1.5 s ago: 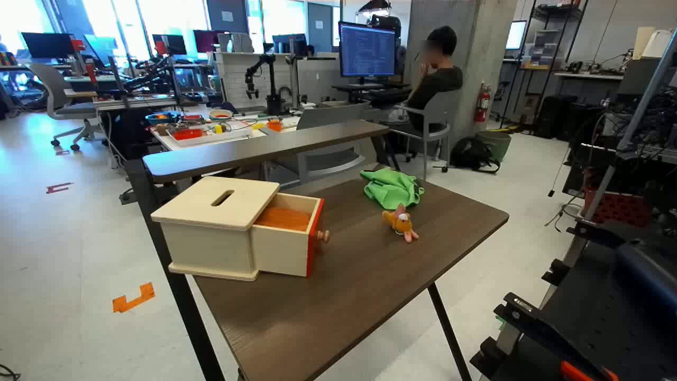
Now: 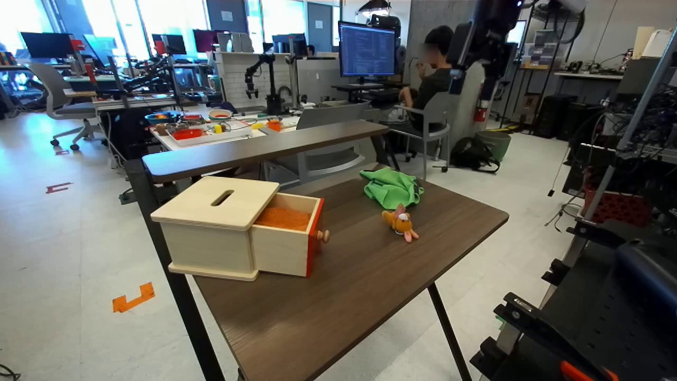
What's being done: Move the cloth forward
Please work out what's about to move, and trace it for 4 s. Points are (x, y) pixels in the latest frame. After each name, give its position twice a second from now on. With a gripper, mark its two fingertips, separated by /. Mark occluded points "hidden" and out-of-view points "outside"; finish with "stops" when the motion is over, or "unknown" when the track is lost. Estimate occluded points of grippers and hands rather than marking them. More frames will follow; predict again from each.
green cloth: (392, 187) (392, 187) (392, 187) (393, 188) (399, 193) (404, 197) (427, 212) (464, 229) (473, 235)
gripper: (485, 101)/(457, 96) (439, 143)/(410, 141) (420, 162)/(390, 159) (415, 178)/(386, 178) (418, 189)/(390, 190) (424, 192)/(396, 195) (448, 204)/(420, 210) (484, 218)/(456, 227) (495, 217)/(466, 227)

